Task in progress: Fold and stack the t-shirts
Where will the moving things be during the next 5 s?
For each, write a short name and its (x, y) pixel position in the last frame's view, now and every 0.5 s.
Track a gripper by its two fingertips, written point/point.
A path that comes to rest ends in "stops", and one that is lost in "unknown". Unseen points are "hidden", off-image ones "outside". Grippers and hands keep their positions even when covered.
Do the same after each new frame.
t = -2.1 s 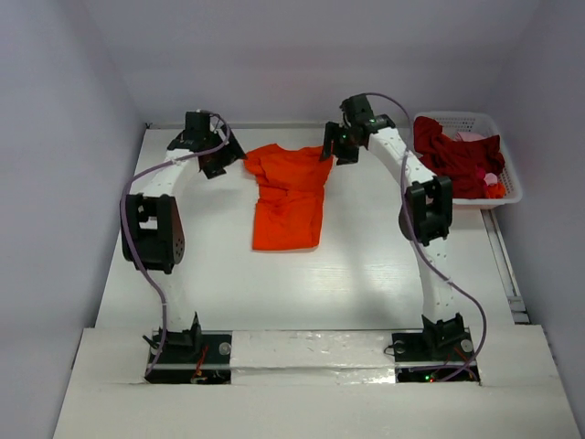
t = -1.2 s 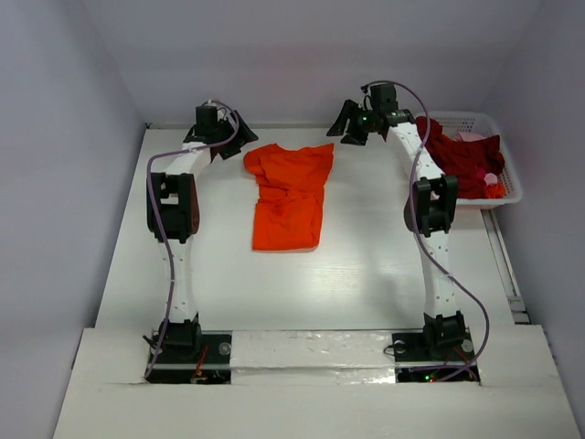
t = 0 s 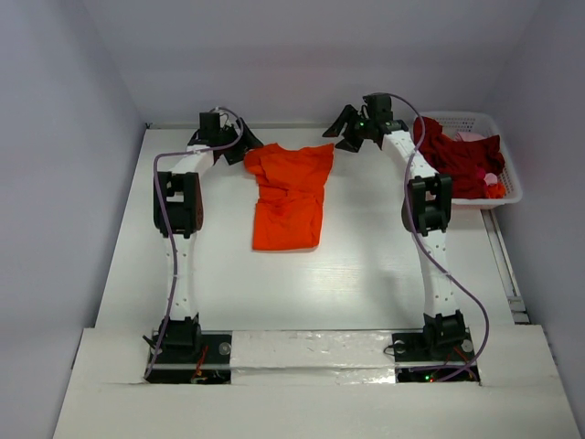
orange t-shirt: (290, 196) (290, 196) (290, 196) (290, 196) (290, 197) (294, 208) (296, 222) (294, 235) (292, 245) stops
robot's left gripper: (249, 157)/(263, 146) (233, 161)/(248, 151) (245, 146)/(247, 145) (260, 220)/(262, 220) (268, 225)/(270, 225) (275, 236)/(277, 236) (268, 259)/(270, 259) (275, 273)/(277, 273) (267, 279)/(269, 278) (239, 226)/(263, 216) (229, 203)/(247, 193)
robot's right gripper: (323, 136)/(335, 146) (312, 142)/(321, 148) (286, 167)/(286, 167) (305, 222)/(305, 222) (306, 238)/(306, 238) (309, 249)/(309, 249) (323, 264)/(323, 264) (331, 273)/(331, 273) (328, 276)/(328, 276) (312, 228)/(327, 229) (329, 170)/(346, 174)

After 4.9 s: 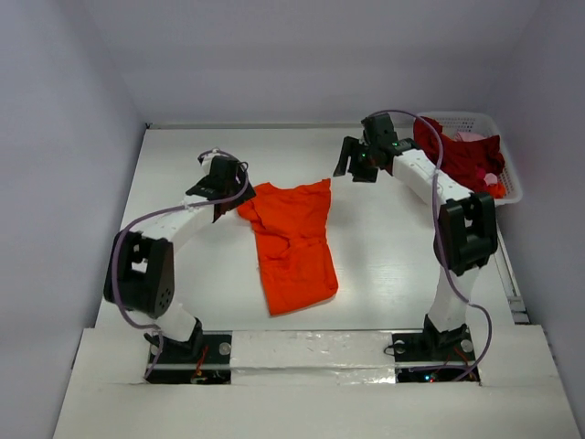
robot's right gripper: (334, 175)/(351, 179) (325, 172)/(342, 176) (324, 167)/(341, 172) (325, 174)/(341, 180) (323, 185)/(339, 191) (320, 174)/(335, 180) (318, 183)/(332, 188) (315, 180)/(328, 185) (318, 180)/(325, 183) stops

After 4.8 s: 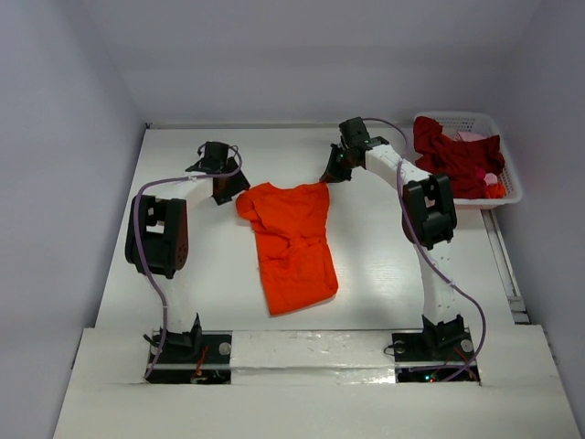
orange t-shirt: (292, 245) (292, 245) (292, 245) (292, 245) (292, 245) (292, 245) (291, 243) (290, 237) (289, 230) stops
robot's left gripper: (232, 198)/(246, 189) (235, 204)/(247, 196) (233, 207)/(240, 202) (230, 206)/(237, 201) (236, 202)/(238, 200) (237, 200)/(238, 199) (236, 199)/(238, 198) (236, 184)/(238, 183) (240, 177)/(241, 176) stops
robot's right gripper: (321, 182)/(322, 182) (321, 182)/(322, 182) (321, 181)/(321, 181) (321, 181)/(321, 181) (321, 181)/(321, 181) (321, 181)/(321, 181) (324, 182)/(324, 182) (323, 167)/(323, 167) (327, 166)/(327, 166) (328, 168)/(328, 168) (332, 180)/(332, 180)

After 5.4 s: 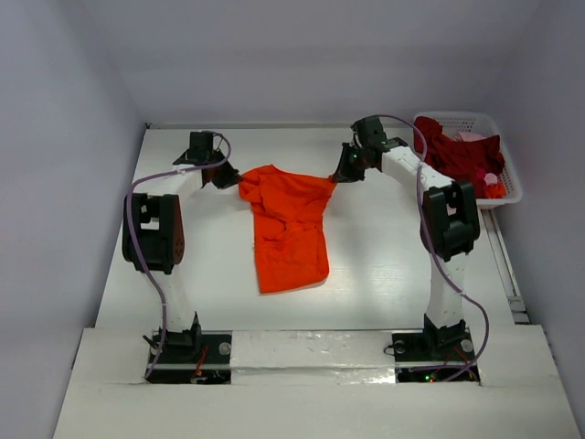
orange t-shirt: (289, 230) (289, 230) (289, 232) (289, 234) (290, 238) (290, 241) (290, 243) (290, 244) (290, 243) (291, 244) (292, 251)
robot's left gripper: (240, 180)/(242, 179) (238, 175)/(239, 174) (236, 180)/(237, 179) (234, 188)/(235, 187) (233, 196)/(235, 195) (232, 206)/(234, 205) (232, 206)/(233, 205) (232, 207)/(233, 206) (231, 208)/(233, 206) (232, 201)/(234, 200) (232, 233)/(233, 232)
robot's right gripper: (333, 181)/(333, 181) (331, 183)/(331, 183) (334, 192)/(334, 192) (335, 200)/(335, 200) (338, 209)/(338, 209) (341, 212)/(341, 212) (342, 219)/(342, 219) (340, 219)/(340, 219) (342, 218)/(342, 218) (340, 212)/(340, 212) (347, 235)/(348, 235)

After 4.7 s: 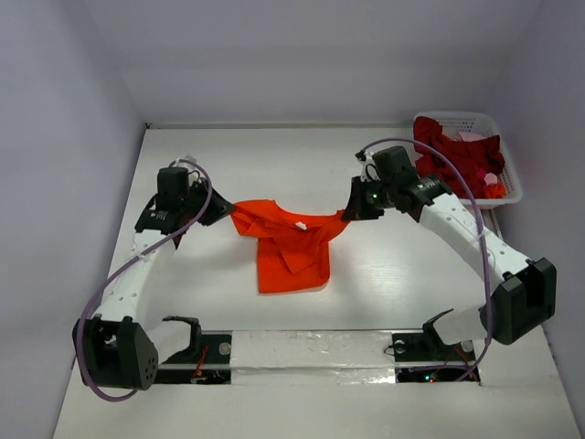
orange t-shirt: (291, 245) (292, 254) (295, 258) (297, 259) (297, 259) (297, 259) (297, 259) (297, 259) (297, 259) (296, 262) (295, 264)
robot's left gripper: (233, 208)/(234, 207) (231, 240)/(233, 239) (233, 256)/(236, 254) (225, 268)/(244, 252) (232, 213)/(234, 211) (277, 239)/(279, 238) (282, 239)/(283, 238) (282, 241)/(284, 240) (282, 243)/(284, 242) (282, 245)/(284, 244) (277, 277)/(279, 276)
robot's right gripper: (342, 218)/(342, 218) (348, 240)/(348, 240) (351, 245)/(351, 245) (345, 264)/(361, 266) (344, 223)/(344, 223) (321, 243)/(321, 243) (306, 252)/(306, 252) (300, 249)/(300, 249) (290, 243)/(290, 243) (289, 248)/(289, 248) (284, 236)/(284, 236)

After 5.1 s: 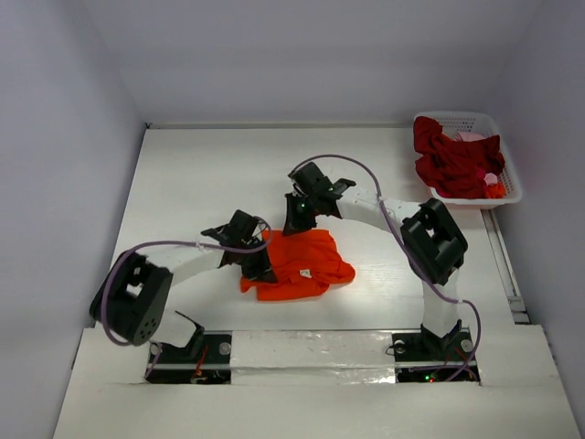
orange t-shirt: (295, 264) (294, 266) (294, 267) (294, 267) (295, 267) (296, 264) (298, 261) (298, 259) (298, 256) (295, 251) (290, 241)
robot's left gripper: (275, 280)/(277, 280) (270, 281)/(272, 280) (280, 259)/(281, 258) (283, 252)/(285, 251) (288, 246)/(290, 246) (291, 247)/(293, 247) (297, 243)/(298, 242) (298, 236)/(300, 236) (295, 230)/(297, 229) (292, 225)/(293, 224) (283, 217)/(284, 216)
robot's right gripper: (283, 235)/(283, 235) (284, 237)/(284, 237) (296, 247)/(296, 247) (298, 252)/(298, 252) (298, 251)/(298, 251) (298, 248)/(298, 248) (302, 255)/(302, 255) (302, 256)/(302, 256) (306, 262)/(306, 262) (313, 271)/(313, 271) (318, 277)/(318, 277)

